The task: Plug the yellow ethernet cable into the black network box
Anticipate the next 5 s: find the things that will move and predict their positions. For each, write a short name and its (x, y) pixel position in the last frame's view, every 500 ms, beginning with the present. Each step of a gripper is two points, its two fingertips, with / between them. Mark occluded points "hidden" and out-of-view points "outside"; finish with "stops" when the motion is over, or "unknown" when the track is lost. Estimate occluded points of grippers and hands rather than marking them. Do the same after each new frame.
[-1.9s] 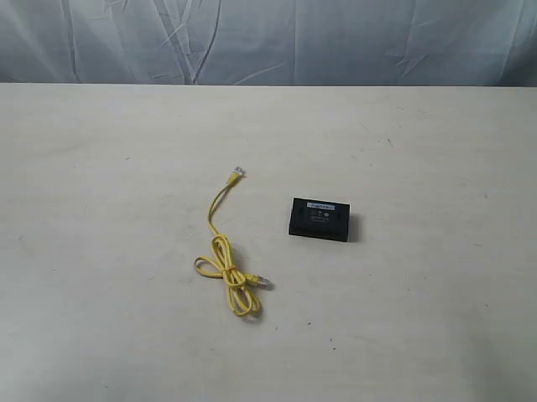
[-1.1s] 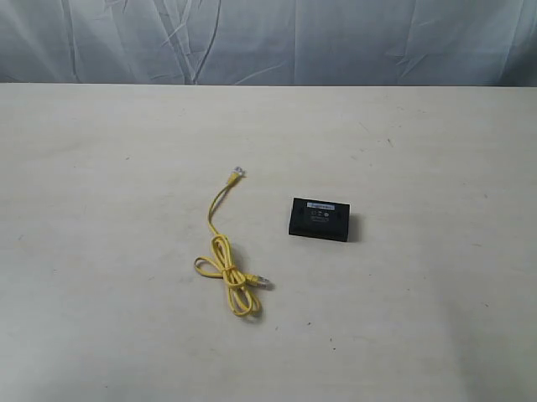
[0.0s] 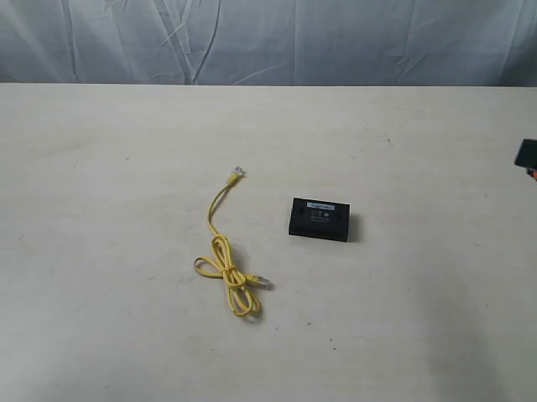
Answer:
yellow ethernet cable: (230, 263) (230, 263) (230, 263) (230, 263) (251, 256) (315, 234) (429, 290) (449, 300) (463, 300) (425, 284) (436, 273)
black network box: (320, 219) (320, 219) (320, 219) (320, 219) (320, 219) (320, 219) (320, 219) (320, 219) (320, 219) (285, 222) (277, 223)
robot's left gripper: outside outside outside outside outside outside outside outside (102, 134)/(103, 134) (191, 176)/(192, 176) (224, 186)/(225, 186)
robot's right gripper: (531, 167)/(531, 167) (305, 144)/(305, 144) (215, 179)/(218, 179) (198, 188)/(226, 193) (216, 201)/(219, 202) (236, 182)/(238, 181) (338, 243)/(340, 243) (349, 264)/(351, 263) (376, 235)/(378, 235) (322, 244)/(323, 243) (341, 234)/(342, 233)

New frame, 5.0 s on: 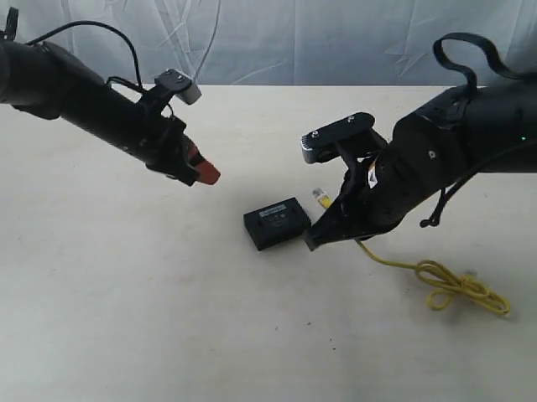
yellow ethernet cable: (436, 273) (422, 291) (416, 291) (409, 290) (405, 290) stops
robot's left gripper: (224, 186)/(225, 186) (270, 191)/(270, 191) (271, 207)/(271, 207) (271, 207)/(272, 208) (264, 221)/(264, 221) (261, 218)/(261, 219) (180, 138)/(180, 138) (55, 99)/(55, 99) outside outside outside
robot's right gripper: (341, 234)/(342, 233) (319, 277)/(320, 276) (308, 279)/(309, 277) (304, 278)/(305, 277) (303, 276)/(304, 275) (290, 266)/(303, 257) (325, 218)/(332, 217) (462, 171)/(462, 171) outside outside outside

